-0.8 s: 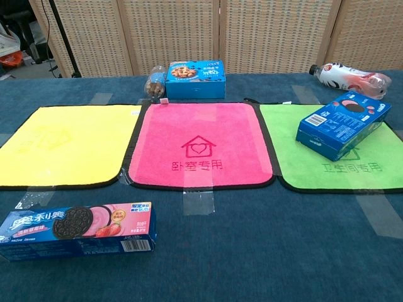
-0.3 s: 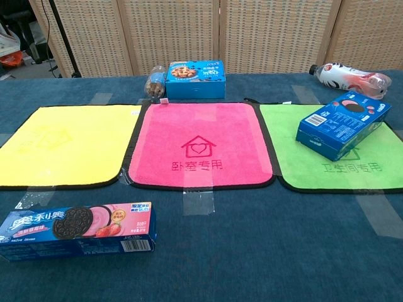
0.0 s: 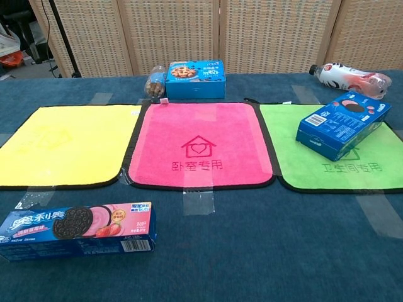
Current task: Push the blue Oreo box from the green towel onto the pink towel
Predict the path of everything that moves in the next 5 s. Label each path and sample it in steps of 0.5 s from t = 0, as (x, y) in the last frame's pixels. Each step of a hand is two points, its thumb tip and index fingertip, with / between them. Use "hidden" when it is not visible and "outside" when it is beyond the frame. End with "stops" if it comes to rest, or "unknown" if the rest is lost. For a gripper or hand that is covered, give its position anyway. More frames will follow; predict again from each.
blue Oreo box: (343, 125) (343, 125) (343, 125) (335, 127) (285, 140) (265, 154) (260, 160) (260, 160) (260, 160) (260, 160) (228, 150)
five-fingered robot hand: outside outside outside (373, 106)/(357, 95) (320, 106)/(303, 93) (274, 108)/(258, 94) (277, 110)/(260, 77) (341, 142)/(296, 86) (349, 174)/(290, 115) (303, 171)/(256, 114) (257, 161)/(225, 102)

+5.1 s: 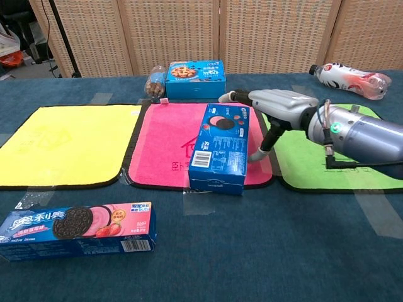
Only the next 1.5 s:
blue Oreo box: (220, 148) (201, 137) (194, 133) (191, 131)
five-fingered robot hand: (248, 160)/(219, 100) (225, 148)/(203, 92) (223, 126)/(205, 67) (331, 86)/(315, 28)

